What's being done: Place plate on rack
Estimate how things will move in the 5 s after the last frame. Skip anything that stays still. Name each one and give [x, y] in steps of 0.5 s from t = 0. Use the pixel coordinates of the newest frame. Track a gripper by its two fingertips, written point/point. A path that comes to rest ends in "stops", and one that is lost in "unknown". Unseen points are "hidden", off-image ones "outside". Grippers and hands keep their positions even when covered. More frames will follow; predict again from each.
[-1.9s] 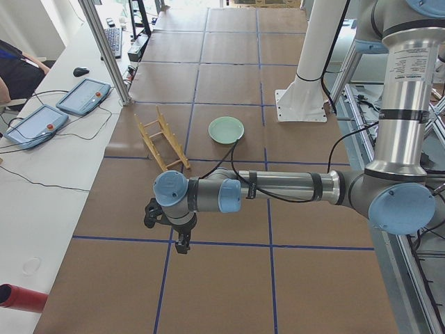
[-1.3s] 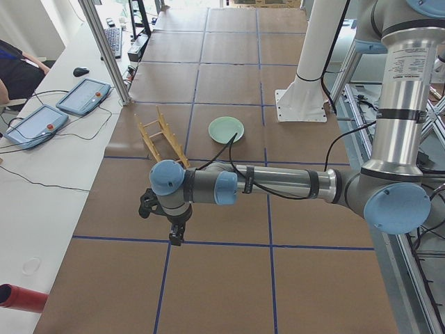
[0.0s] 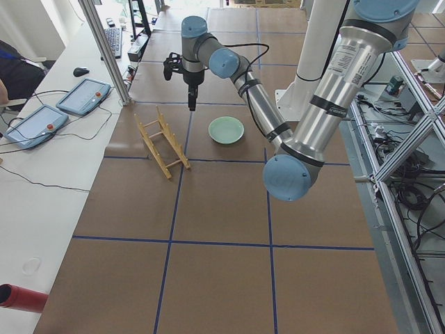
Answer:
light green plate: [226, 130] [226, 130] [226, 130] [226, 130] [226, 130] [226, 130] [226, 130] [229, 129] [214, 108] [199, 87] [185, 74]
black robot gripper: [192, 111]/[192, 108] [203, 112]/[203, 109] [213, 115]/[213, 112] [222, 120]/[222, 117] [227, 122]/[227, 119] [228, 122]/[229, 119] [229, 121]/[229, 119] [228, 117]/[229, 115] [214, 94]/[215, 91] [199, 70]/[200, 68] [187, 57]/[188, 55]

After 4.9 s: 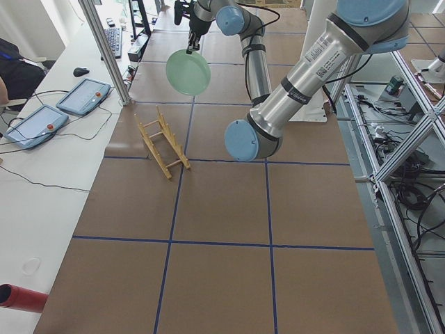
light green plate: [188, 72] [178, 79] [168, 85] [158, 91] [149, 94] [139, 96] [141, 100] [143, 104] [145, 108] [146, 111] [147, 113]
black robot gripper: [189, 54]/[191, 52] [182, 65]/[183, 63] [175, 76]/[175, 74] [167, 85]/[167, 82] [160, 88]/[159, 86] [152, 91]/[151, 89] [154, 95]/[152, 92] [156, 98]/[154, 96] [157, 102]/[155, 100] [158, 106]/[156, 104] [158, 109]/[156, 105]

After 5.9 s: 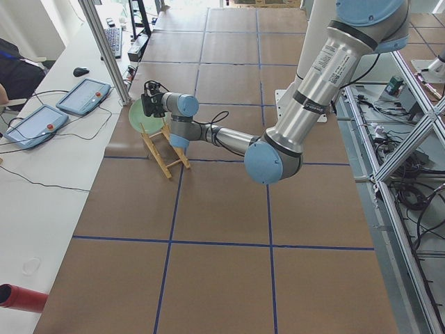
black robot gripper: [159, 114]/[156, 109] [158, 114]/[155, 109] [158, 114]/[154, 110] [158, 126]/[155, 123] [160, 165]/[159, 162] [161, 204]/[163, 200] [169, 228]/[171, 224] [181, 242]/[182, 237] [192, 255]/[193, 251] [196, 260]/[197, 255] [196, 260]/[197, 255]

